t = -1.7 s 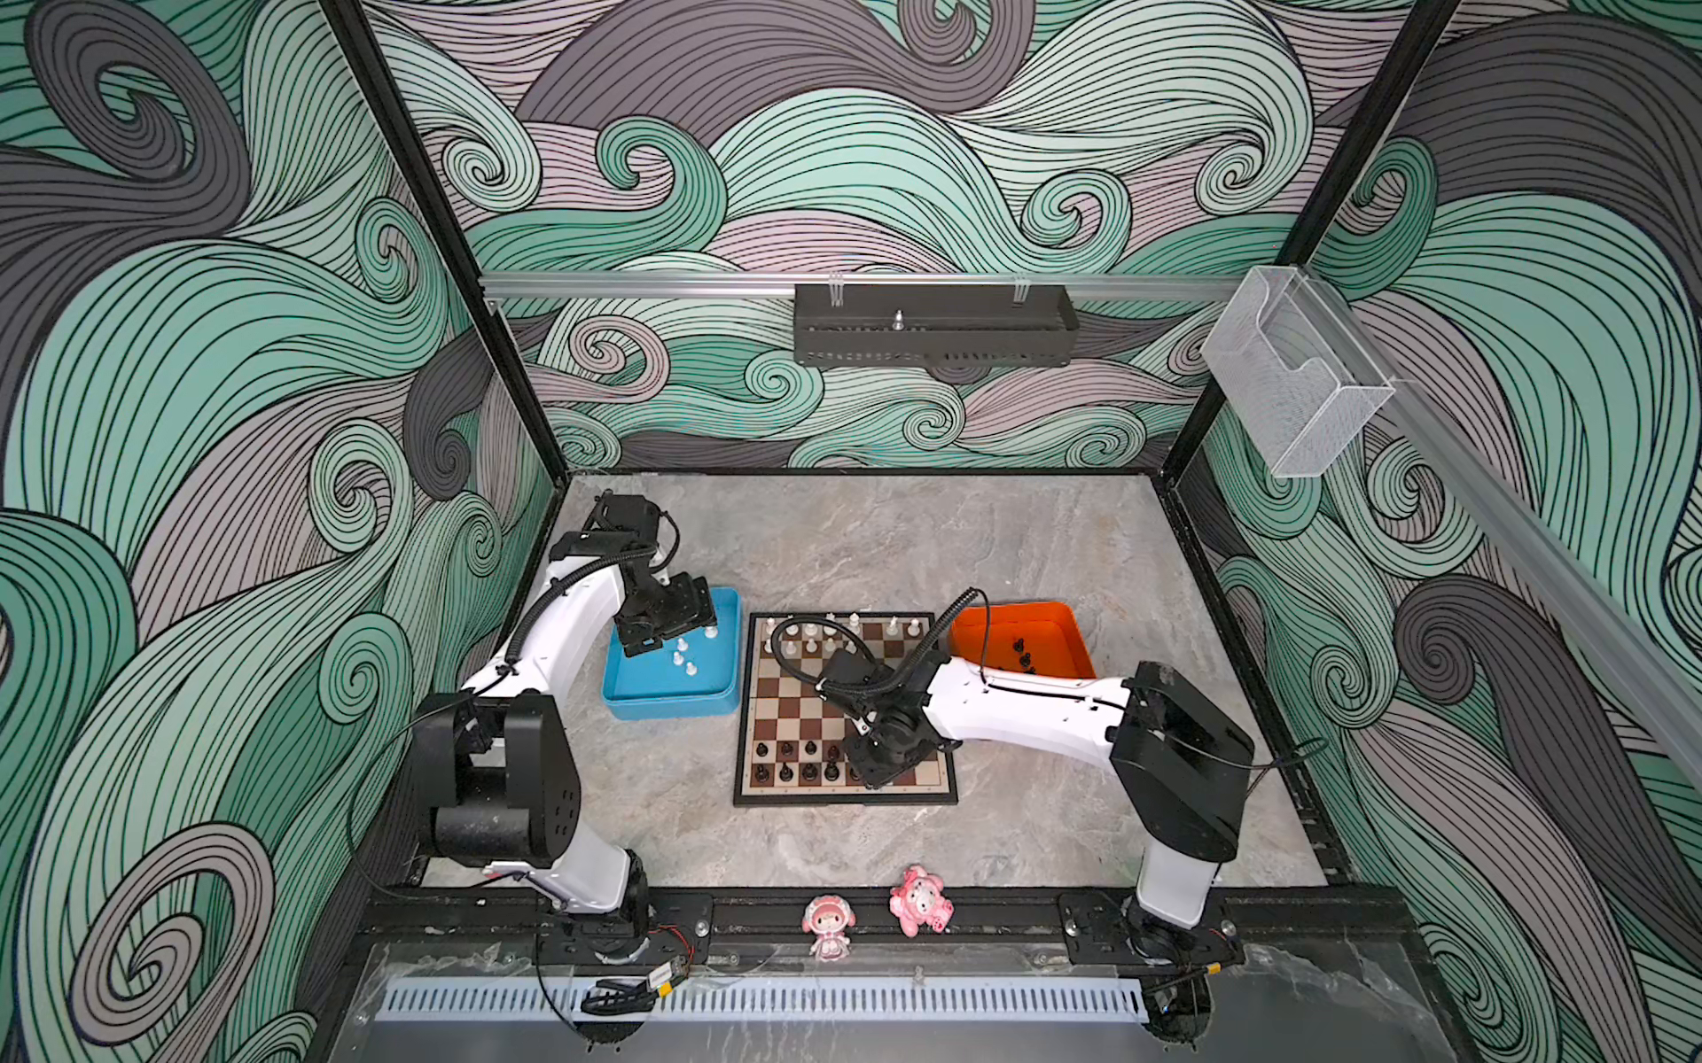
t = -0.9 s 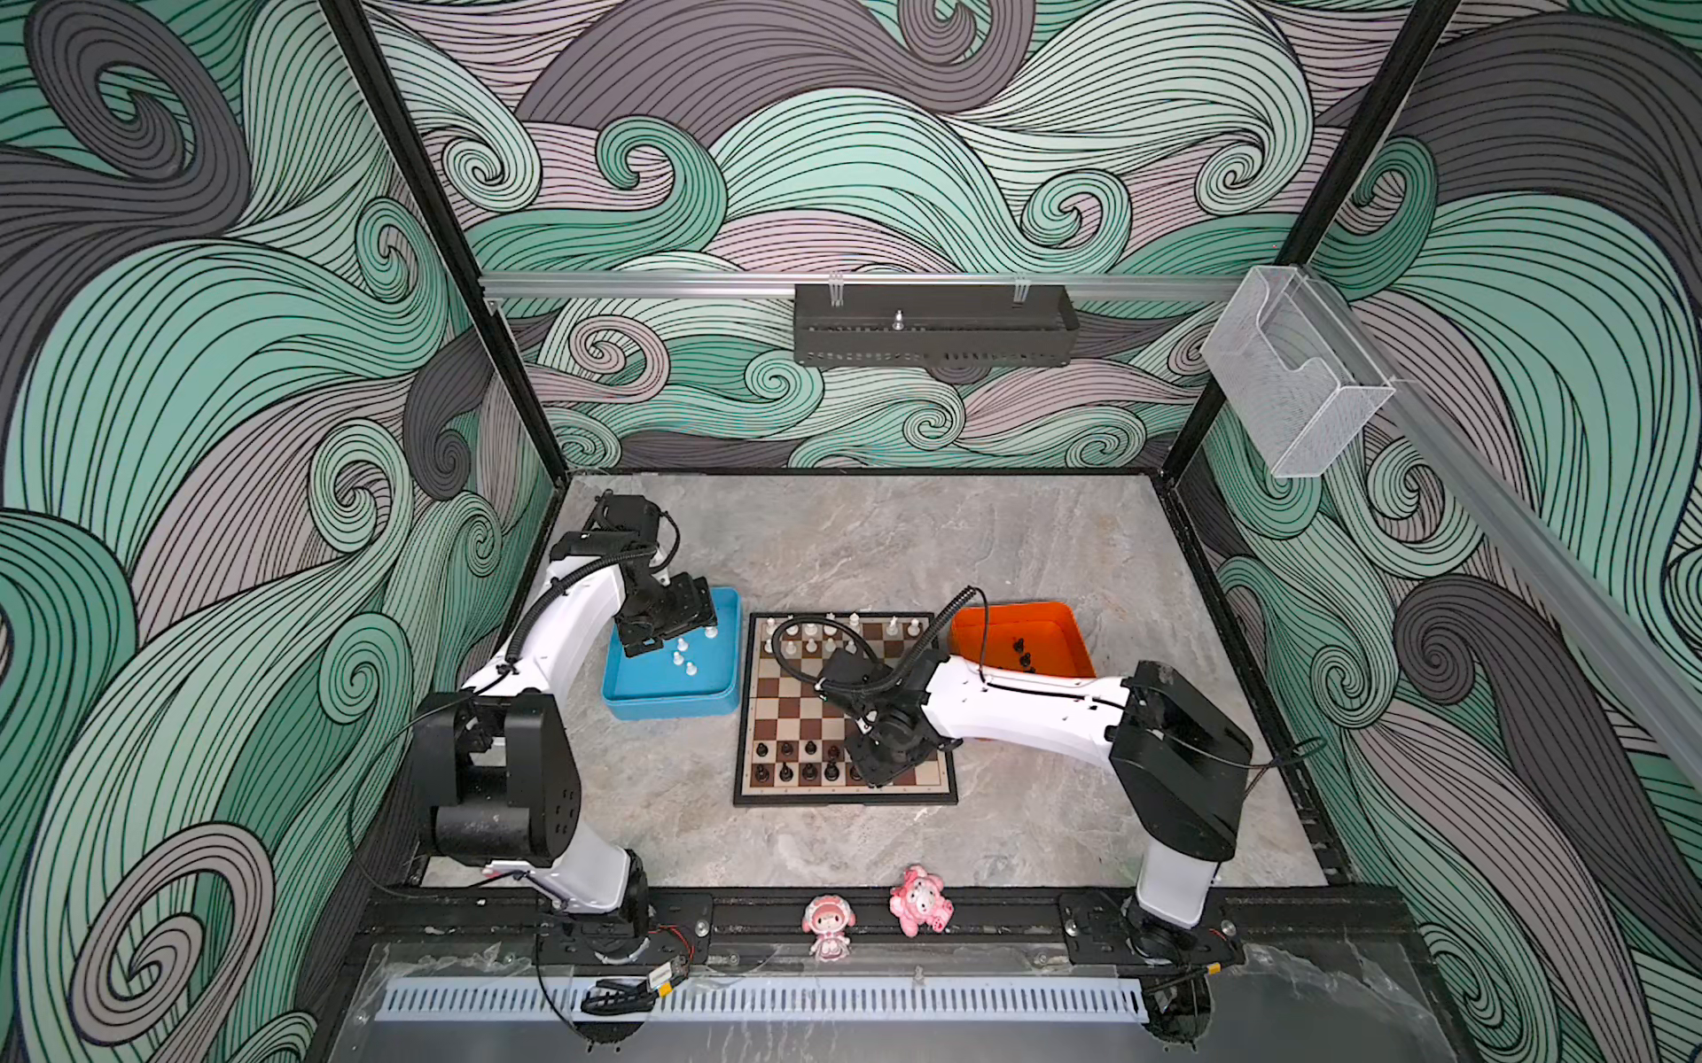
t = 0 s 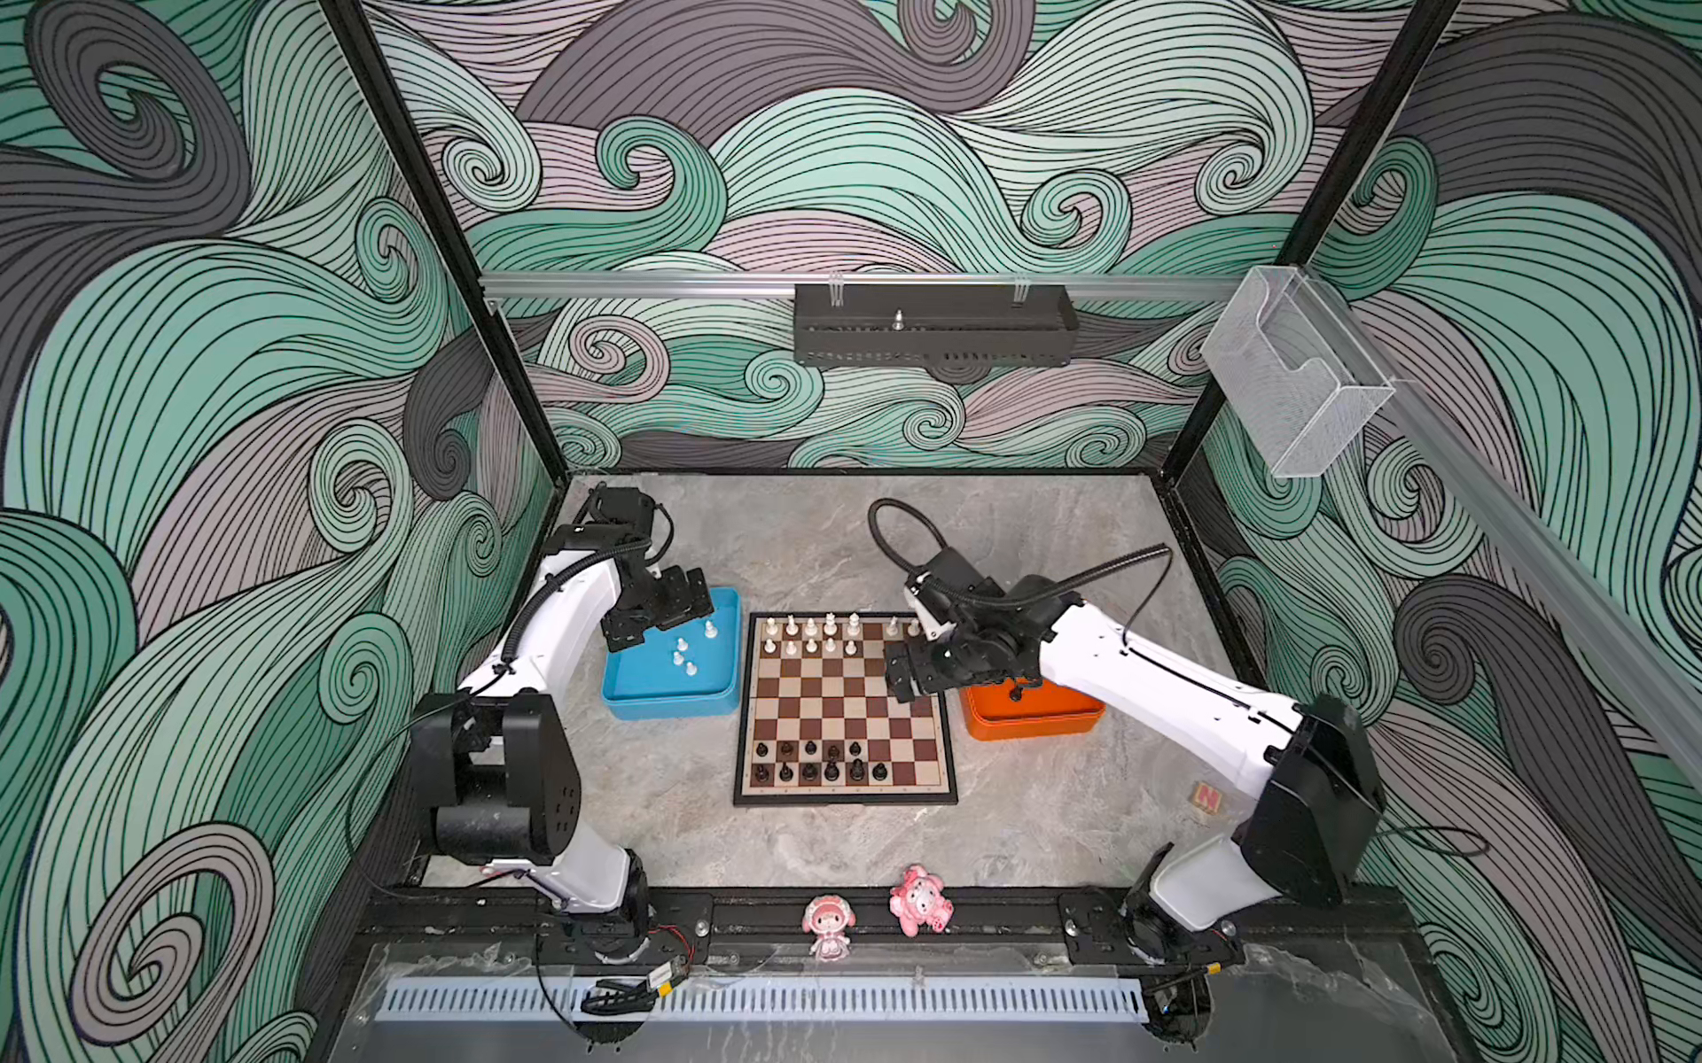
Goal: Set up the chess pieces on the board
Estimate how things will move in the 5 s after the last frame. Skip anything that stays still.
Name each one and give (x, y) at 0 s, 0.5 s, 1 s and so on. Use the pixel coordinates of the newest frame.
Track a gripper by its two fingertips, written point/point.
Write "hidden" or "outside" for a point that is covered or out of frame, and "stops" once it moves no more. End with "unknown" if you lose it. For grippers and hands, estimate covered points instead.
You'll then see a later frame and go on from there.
robot's left gripper: (645, 634)/(705, 609) (636, 640)/(697, 614) (649, 651)/(692, 633) (659, 660)/(686, 649) (663, 648)/(680, 640) (666, 648)/(680, 643) (670, 649)/(679, 646) (674, 648)/(677, 647) (673, 657)/(684, 653) (675, 657)/(679, 655) (678, 626)/(681, 625)
robot's right gripper: (890, 681)/(955, 665) (958, 630)/(1023, 632) (985, 637)/(1049, 647) stops

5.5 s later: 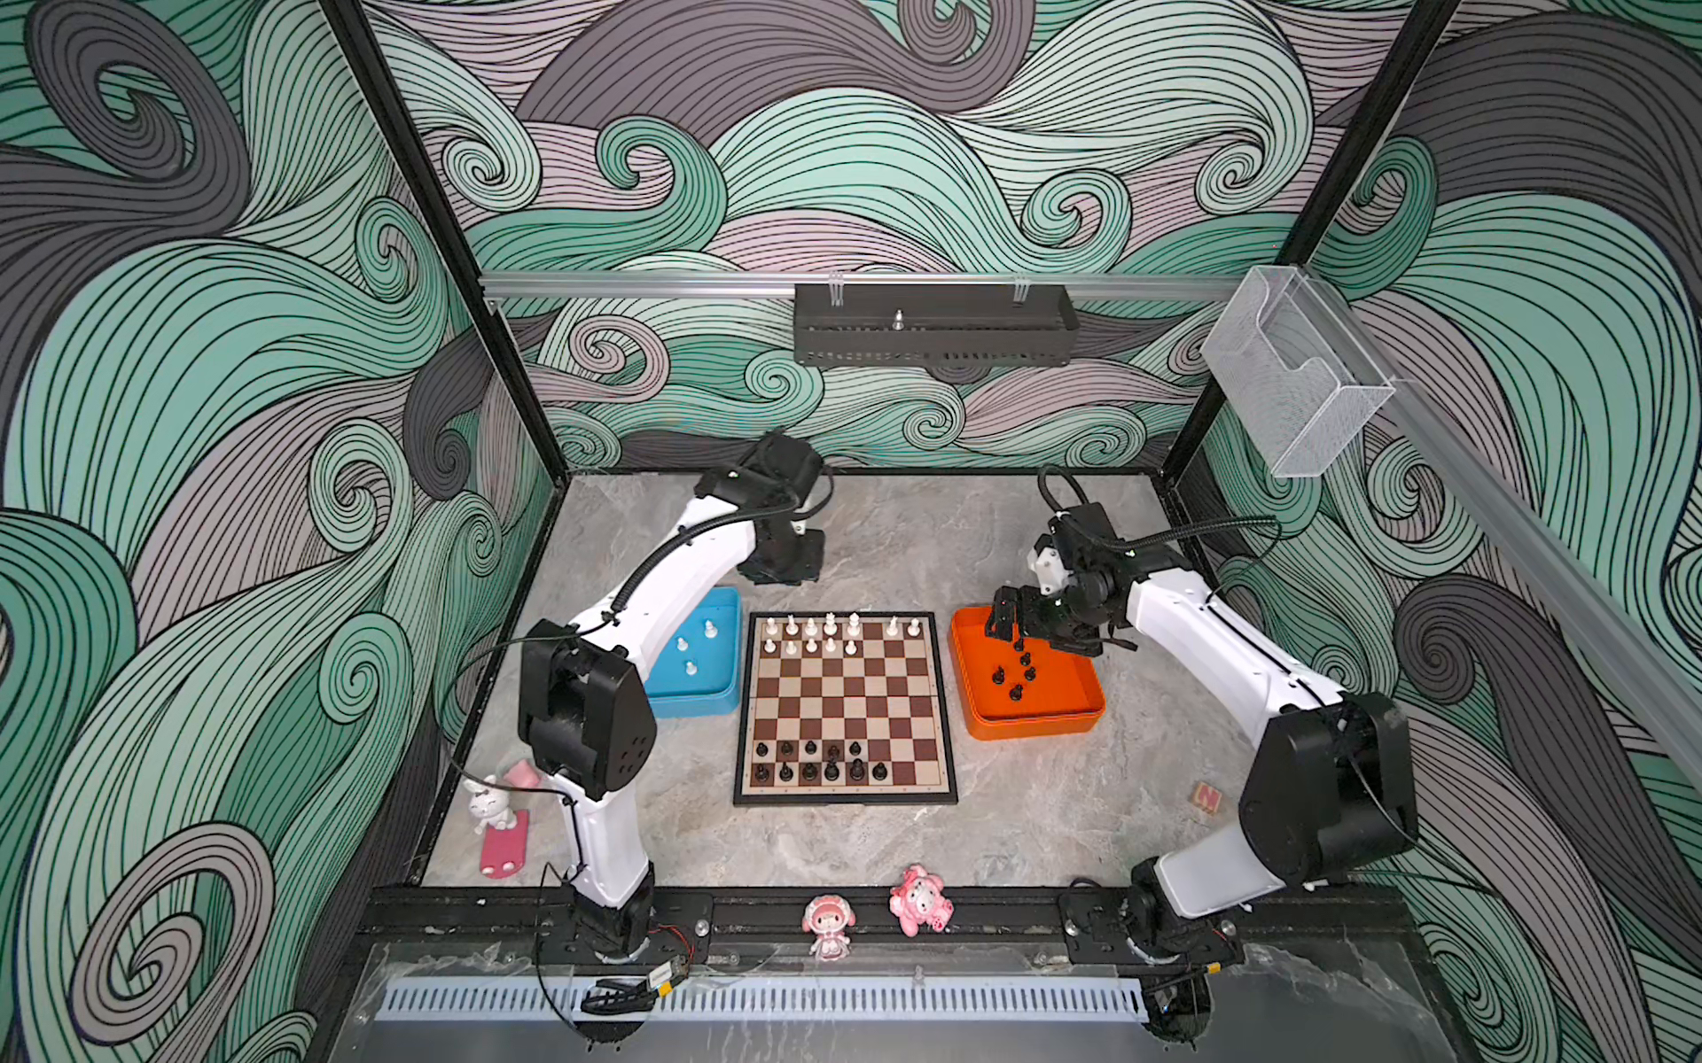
robot's left gripper: (797, 574)/(800, 574) (872, 625)/(875, 626) (876, 635)/(880, 637) (877, 637)/(880, 638) (872, 641)/(876, 643) (872, 641)/(876, 642) (872, 641)/(876, 643) (872, 643)/(876, 644) (869, 643)/(880, 648) (866, 640)/(881, 646) (843, 605)/(879, 617)

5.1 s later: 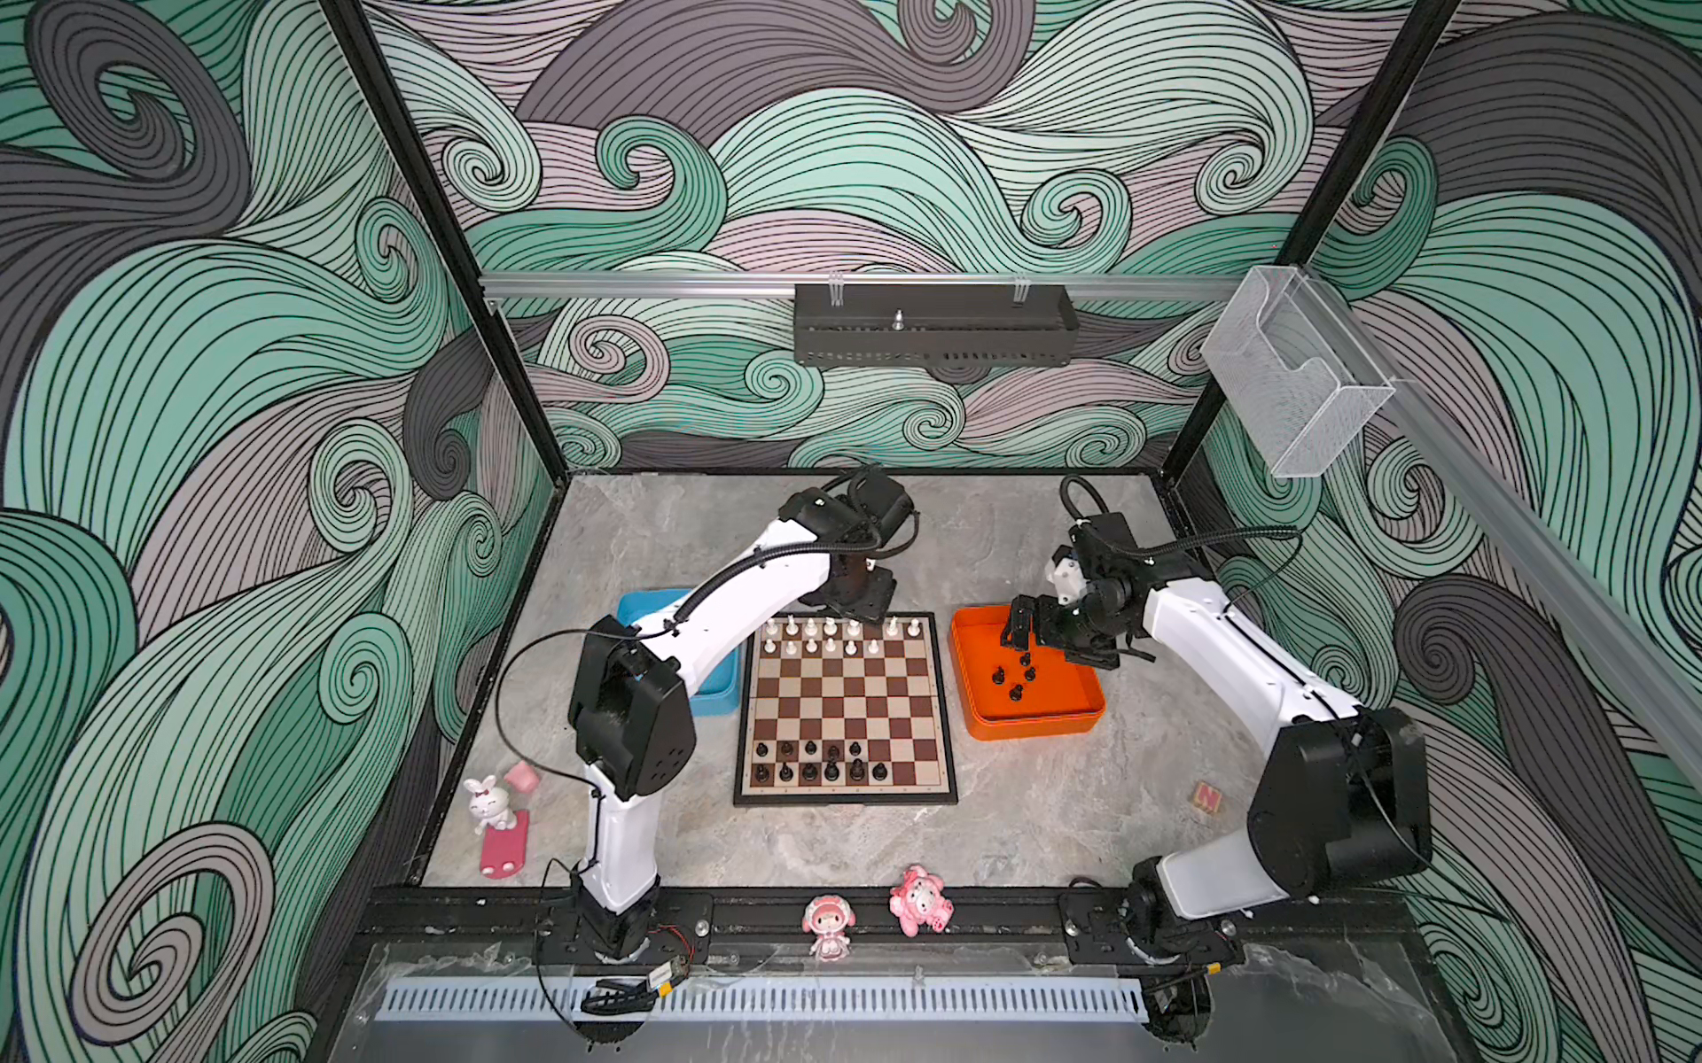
black knight: (997, 675) (997, 675) (997, 675) (997, 675) (997, 675) (1004, 667) hidden hidden hidden (904, 771) (904, 771)
robot's left gripper: (828, 597)/(872, 610) (689, 589)/(749, 581) (633, 607)/(691, 584) (639, 612)/(695, 589) (641, 612)/(697, 588) (645, 611)/(700, 587) (645, 611)/(700, 587) (651, 607)/(706, 583) stops
robot's right gripper: (1003, 641)/(1065, 656) (995, 651)/(1050, 660) (993, 671)/(1022, 672) (993, 671)/(1010, 671) (995, 676)/(1005, 676) (1003, 666)/(1008, 666) (976, 680)/(981, 678) (919, 748)/(924, 746) (906, 763)/(911, 761) stops

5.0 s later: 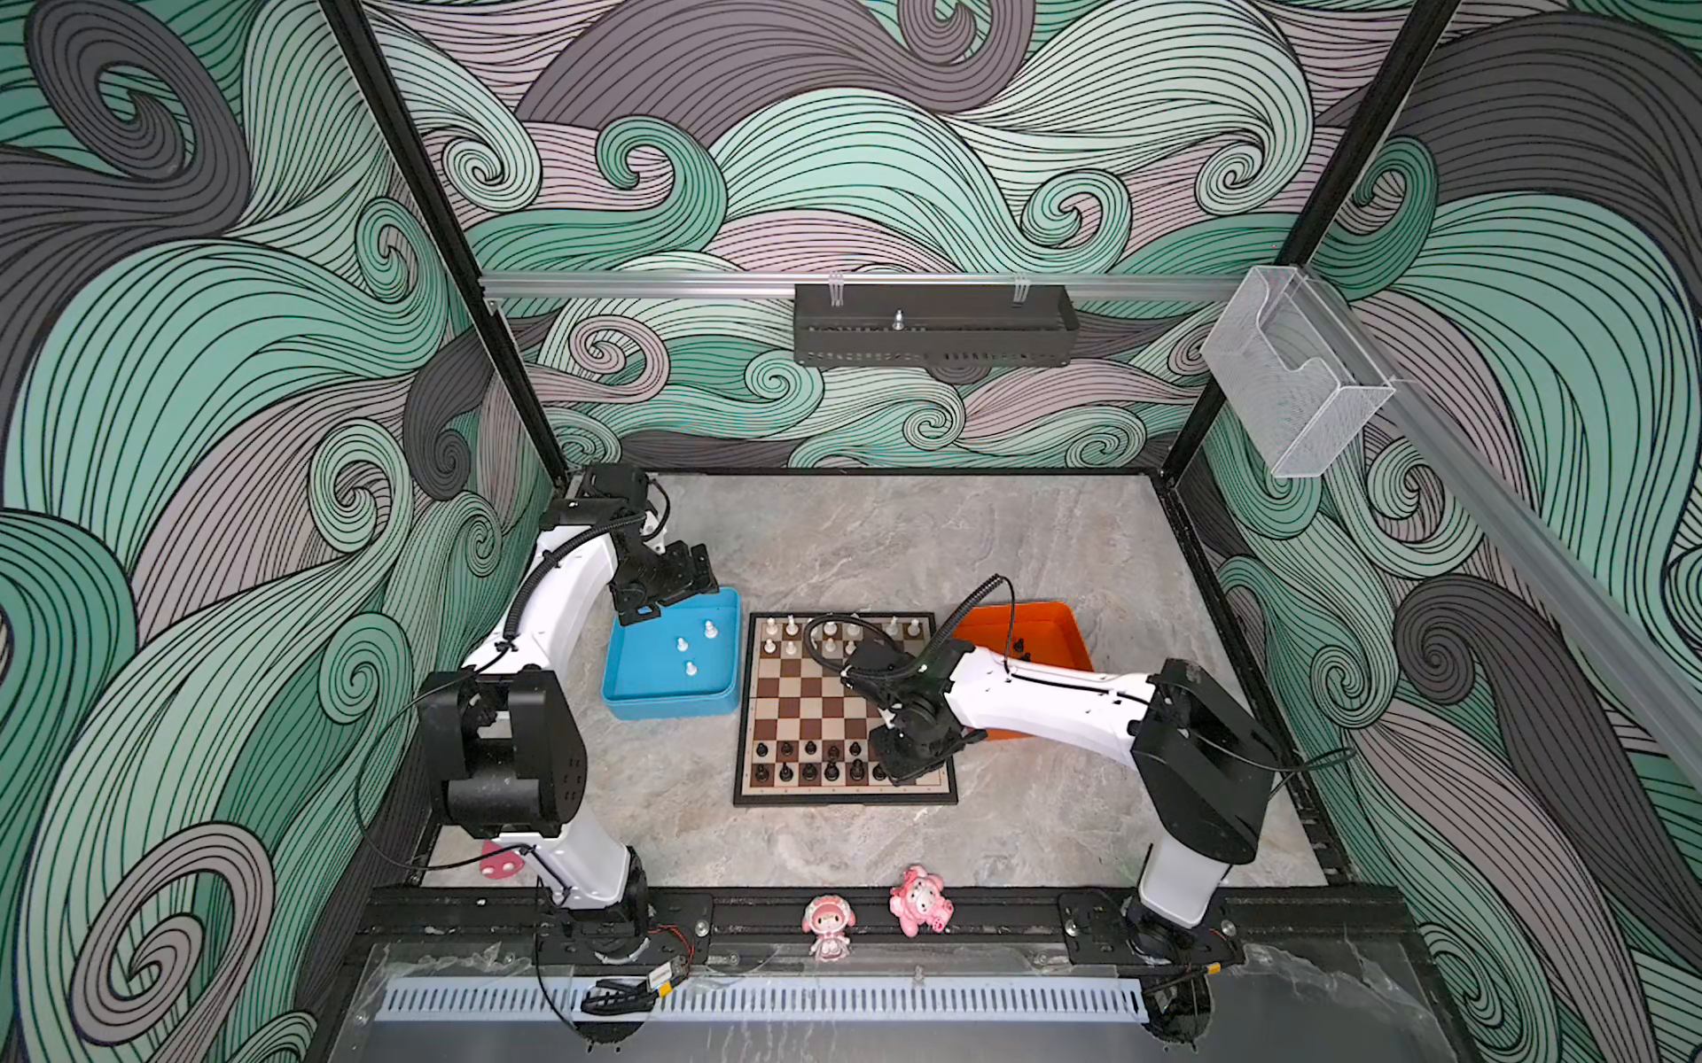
robot's left gripper: (661, 608)/(715, 586) (661, 608)/(715, 586) (661, 608)/(715, 586) (661, 608)/(714, 586) (652, 619)/(708, 597) (658, 626)/(702, 611) (683, 621)/(717, 614) (695, 621)/(718, 617) stops
robot's right gripper: (904, 771)/(908, 769) (902, 771)/(908, 768) (897, 772)/(911, 766) (898, 766)/(925, 753) (926, 670)/(993, 655) (955, 649)/(1019, 641) (969, 642)/(1031, 637) (973, 646)/(1033, 642) stops

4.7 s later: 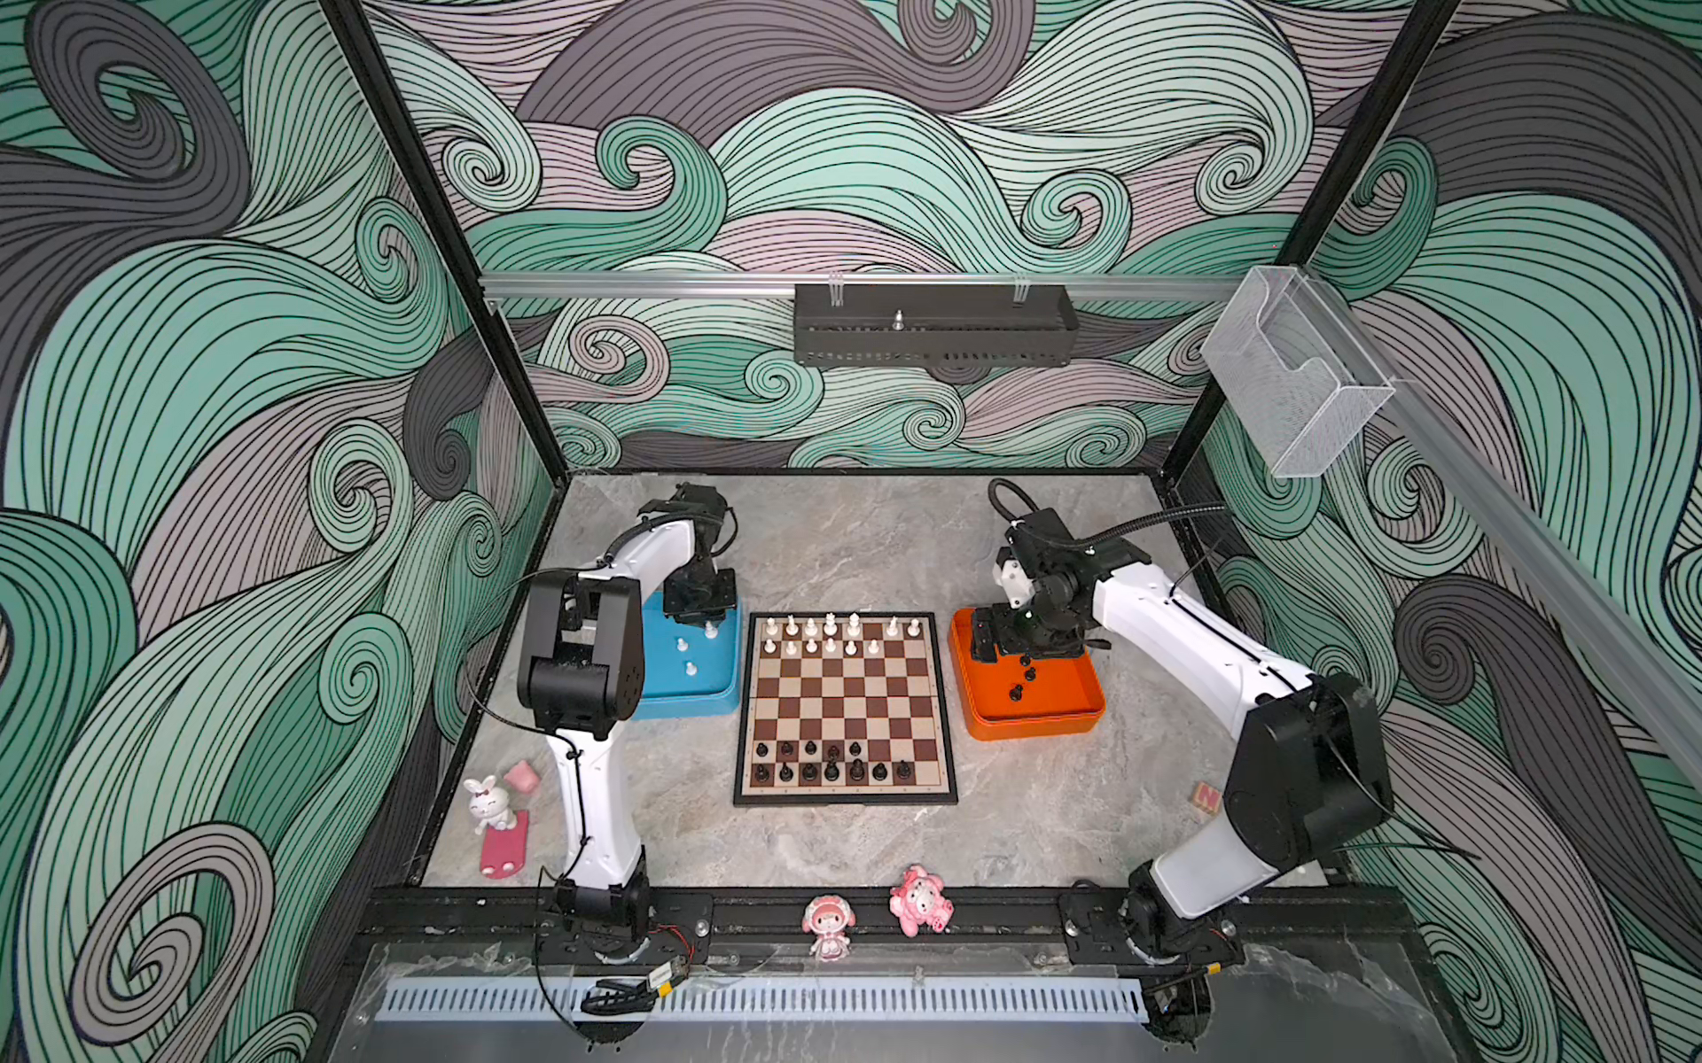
white knight: (710, 630) (710, 630) (707, 630) (702, 630) hidden hidden hidden (896, 627) stops
robot's left gripper: (706, 620)/(717, 618) (705, 623)/(715, 622) (705, 624)/(711, 623) (697, 617)/(703, 617) (755, 582)/(761, 583) (861, 575)/(867, 578) (881, 598)/(886, 601) (880, 608)/(885, 611) (872, 610)/(877, 613) stops

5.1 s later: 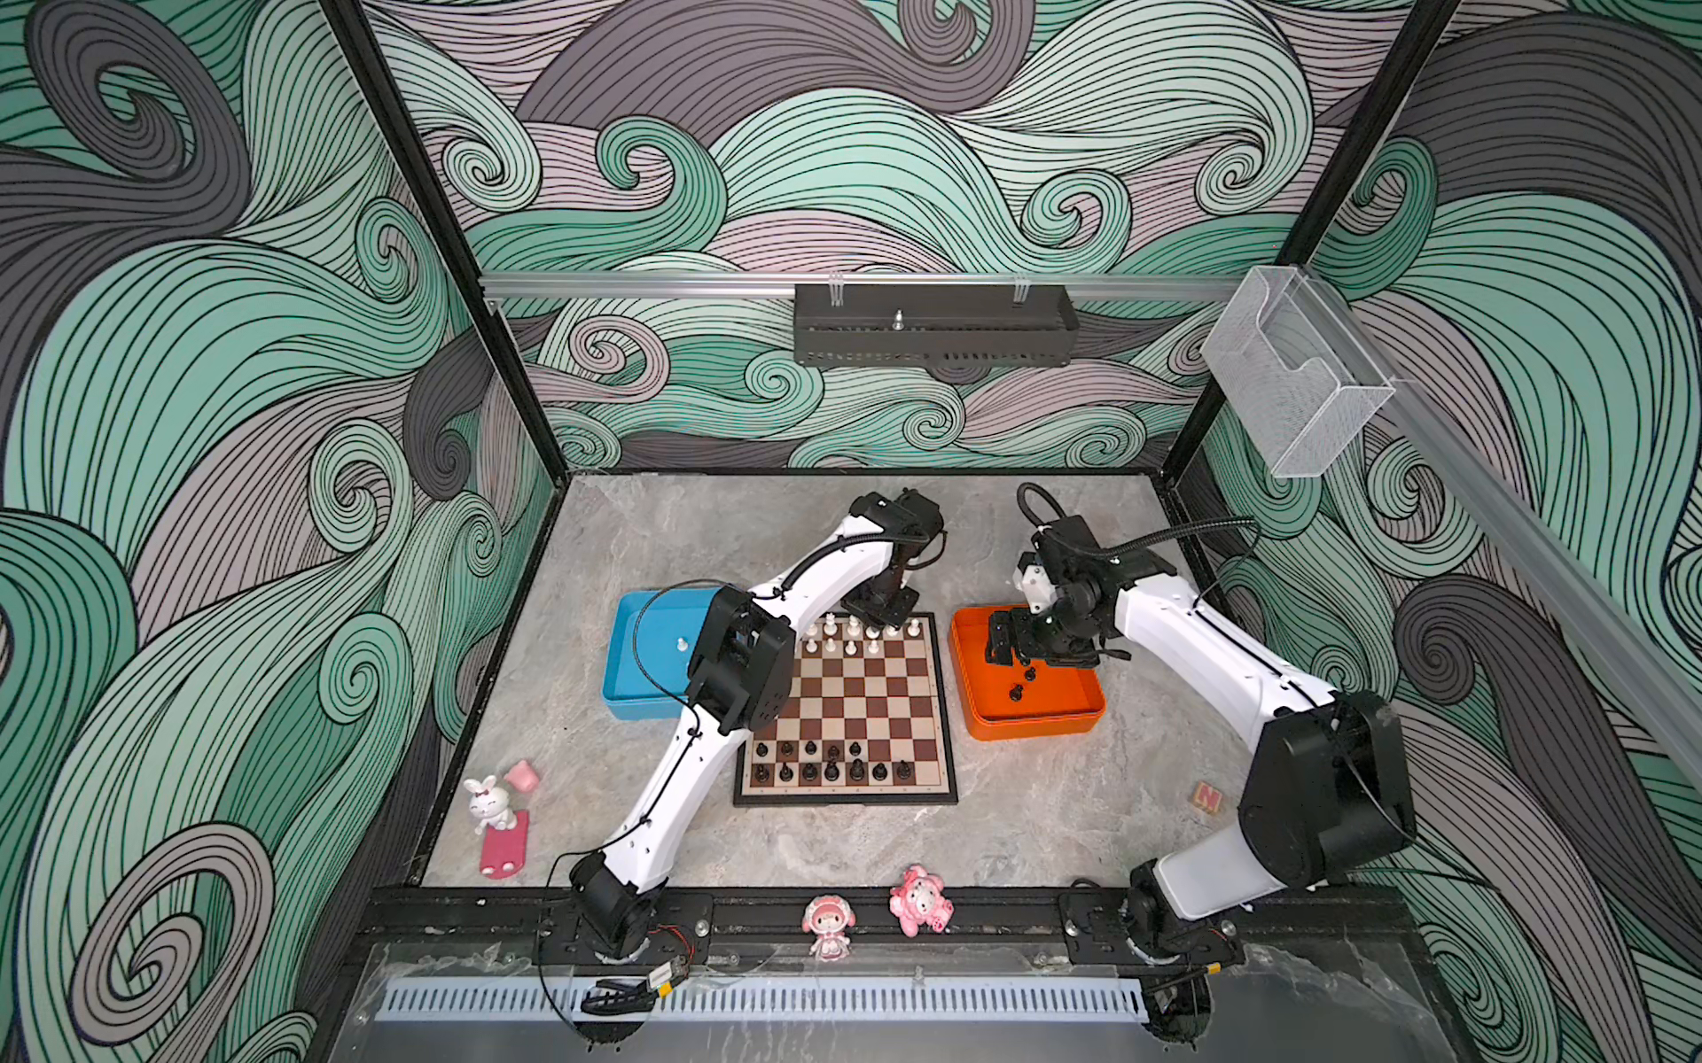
robot's left gripper: (871, 620)/(877, 624) (869, 619)/(874, 622) (868, 618)/(876, 622) (870, 619)/(876, 622) (870, 618)/(877, 622) (868, 617)/(879, 623) (867, 617)/(881, 624) (867, 606)/(885, 616) (858, 568)/(882, 579) (708, 561)/(773, 568) (672, 568)/(737, 563)

